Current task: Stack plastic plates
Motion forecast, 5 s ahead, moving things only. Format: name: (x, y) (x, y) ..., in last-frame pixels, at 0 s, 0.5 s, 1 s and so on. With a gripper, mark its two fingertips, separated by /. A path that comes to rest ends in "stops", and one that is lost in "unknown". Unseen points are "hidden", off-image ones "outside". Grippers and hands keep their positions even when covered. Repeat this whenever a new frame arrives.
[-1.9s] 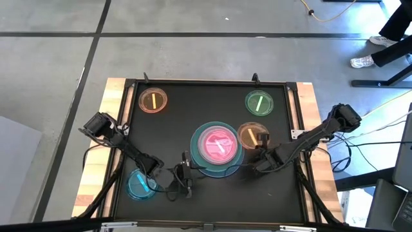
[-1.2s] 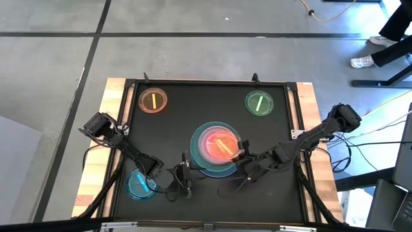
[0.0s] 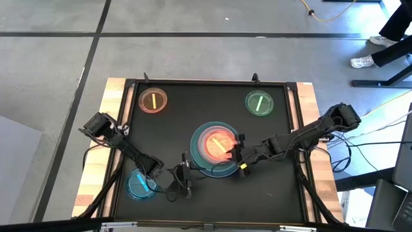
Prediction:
translucent green plate: (259, 103) (259, 103) (259, 103) (259, 103) (259, 103) (253, 104) (246, 105) (233, 115) (221, 139) stops
right gripper: (227, 160)/(226, 153) (242, 139)/(243, 131) (250, 115)/(254, 108) (253, 113)/(259, 108) (256, 112)/(258, 110) (251, 114)/(253, 112) (245, 116)/(247, 114) (235, 127)/(236, 125) (230, 151)/(230, 149) (229, 155)/(230, 151) (228, 159)/(230, 153)

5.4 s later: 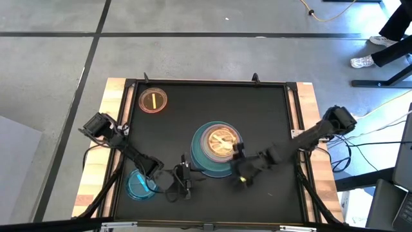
translucent blue plate: (142, 184) (142, 184) (142, 184) (142, 184) (143, 182) (152, 173) (189, 157) (216, 144) (222, 140) stops
left gripper: (205, 170)/(205, 179) (191, 173)/(194, 181) (156, 171)/(163, 176) (149, 176)/(154, 181) (151, 178)/(153, 180) (157, 173)/(159, 175) (187, 163)/(189, 165) (209, 153)/(211, 155) (210, 145)/(213, 150) (186, 126)/(192, 132) (162, 108)/(170, 110)
right gripper: (228, 162)/(230, 155) (238, 180)/(238, 173) (238, 177)/(238, 169) (239, 174)/(238, 166) (239, 173)/(238, 165) stops

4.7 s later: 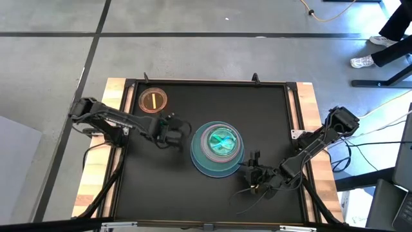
translucent red-orange plate: (153, 101) (153, 101) (153, 101) (152, 101) (191, 107) (220, 138) stops
left gripper: (171, 116)/(180, 121) (157, 105)/(165, 106) (153, 106)/(159, 107) (154, 108)/(156, 109) (185, 113)/(187, 114) (211, 146)/(212, 148) (213, 145)/(213, 151) (201, 136)/(201, 144) (182, 123)/(182, 130) (168, 121)/(169, 128) (163, 119)/(164, 124)
right gripper: (239, 171)/(238, 163) (239, 171)/(239, 162) (239, 171)/(239, 163) (239, 171)/(239, 163) (239, 171)/(239, 163) (240, 171)/(239, 164) (241, 171)/(240, 164) (244, 156)/(243, 150) (251, 139)/(250, 135) (257, 135)/(256, 132) (258, 136)/(258, 133)

